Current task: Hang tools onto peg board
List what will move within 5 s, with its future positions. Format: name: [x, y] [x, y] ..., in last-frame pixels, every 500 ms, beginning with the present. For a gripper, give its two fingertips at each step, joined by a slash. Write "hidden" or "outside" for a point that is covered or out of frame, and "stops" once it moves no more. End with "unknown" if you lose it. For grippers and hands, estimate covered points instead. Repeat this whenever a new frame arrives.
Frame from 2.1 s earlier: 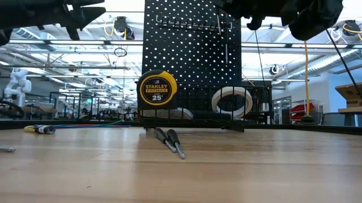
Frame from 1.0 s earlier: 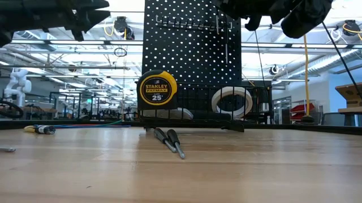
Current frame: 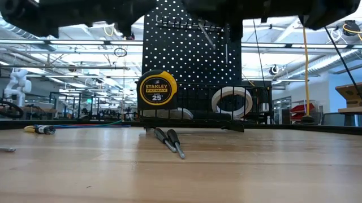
black screwdriver with red cap: [198, 21] [176, 25] [174, 28] [171, 32] [166, 37] [164, 40] [165, 40] [185, 22] [206, 16] [216, 24] [216, 27]
robot's left gripper: [154, 1]/outside [167, 7]/outside [166, 4]/outside [166, 5]/[166, 3] [159, 15]/[159, 13] [163, 14]/[163, 12] [163, 13]/[163, 11] [159, 25]/[160, 18] [135, 23]/[137, 15] stops
robot's right gripper: [185, 8]/[186, 9] [162, 11]/[163, 12] [163, 14]/[163, 14] [163, 7]/[167, 12] outside outside outside/[152, 3] outside outside outside [210, 4]/[213, 4]

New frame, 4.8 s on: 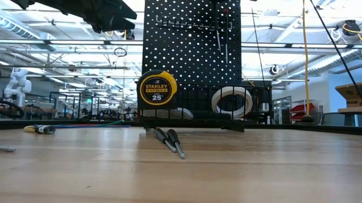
black screwdriver with red cap: [217, 25] [215, 30] stops
robot's left gripper: [134, 25]/[135, 17] [134, 25]/[135, 17] [134, 26]/[135, 17] [134, 26]/[135, 18] [135, 23]/[134, 13] [130, 21]/[113, 5] [101, 63]/[73, 42] outside outside outside outside
robot's right gripper: [210, 0]/[212, 1] [210, 10]/[212, 10] [207, 16]/[213, 16] [201, 12]/[215, 12] outside outside [174, 44]/[190, 54] [164, 64]/[182, 74] [161, 55]/[179, 67] [162, 55]/[180, 65] [131, 19]/[148, 50]

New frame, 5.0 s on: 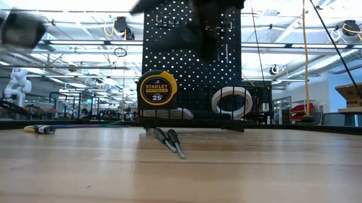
black screwdriver with red cap: hidden [61, 9] [105, 12] [116, 17] [113, 16] [112, 15] [114, 16] [120, 32] [123, 34] [147, 24] hidden
robot's left gripper: outside [69, 10]/[61, 11] [99, 27]/[93, 29] [101, 31]/[94, 33] [100, 32]/[93, 34] [101, 30]/[95, 32] [102, 30]/[95, 32] [108, 31]/[99, 34] [99, 47]/[82, 52] [75, 40]/[60, 44] outside
robot's right gripper: [131, 19]/[148, 50] [102, 14]/[117, 57] outside/[107, 45] [98, 9]/[104, 34] [101, 22]/[101, 22] [97, 10]/[102, 28] [97, 11]/[106, 41] [103, 29]/[103, 32] [105, 36]/[105, 39] [125, 24]/[126, 26] outside

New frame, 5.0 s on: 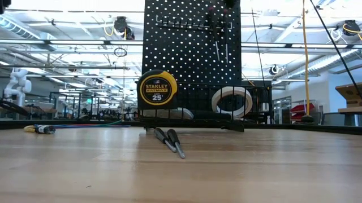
black screwdriver with red cap: hidden hidden hidden [211, 3] [204, 5] [199, 6] [199, 6] [182, 4] [184, 27] [184, 31] [191, 27]
robot's left gripper: outside outside outside outside outside outside outside outside [182, 0]/outside stops

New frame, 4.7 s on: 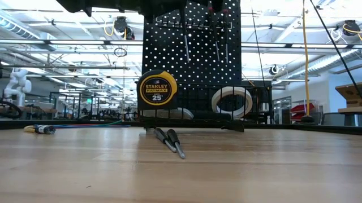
black screwdriver with red cap: [184, 31] [194, 25] [203, 18] [208, 15] [206, 19] [204, 22] [203, 27] [203, 32] stops
robot's left gripper: [183, 1]/outside [183, 2]/outside [180, 19]/[181, 13] [154, 7]/[153, 1] [149, 13]/[149, 9] [149, 14]/[149, 10] [149, 14]/[149, 10] [149, 14]/[149, 10] [149, 14]/[149, 10] [150, 1]/outside [139, 5]/outside
robot's right gripper: outside outside outside outside outside outside [197, 4]/[199, 5] [193, 5]/[201, 9] outside outside [150, 16]/[159, 37]

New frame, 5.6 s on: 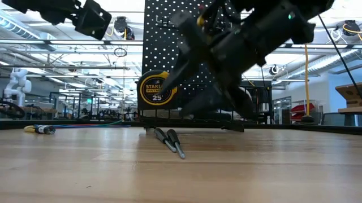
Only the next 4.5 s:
black screwdriver with red cap: [165, 139] [165, 139] [182, 140] [168, 142] [146, 144] [123, 147] [103, 175] [175, 194] [218, 195] [218, 195]
black screwdriver with red cap: [176, 143] [176, 143] [201, 143] [191, 110] [174, 69] [156, 28] [159, 16] [170, 4] [180, 2] [180, 2]
robot's left gripper: [102, 22]/[73, 7] [88, 39]/[55, 25] [91, 41]/[58, 28] [93, 42]/[62, 29] [93, 38]/[62, 24] [85, 5]/outside outside outside outside [18, 50]/[18, 50]
robot's right gripper: [157, 91]/[176, 109] [154, 108]/[174, 115] [169, 134]/[185, 137] [186, 148]/[191, 149] [178, 119]/[182, 120] [113, 19]/[117, 23] outside outside outside outside

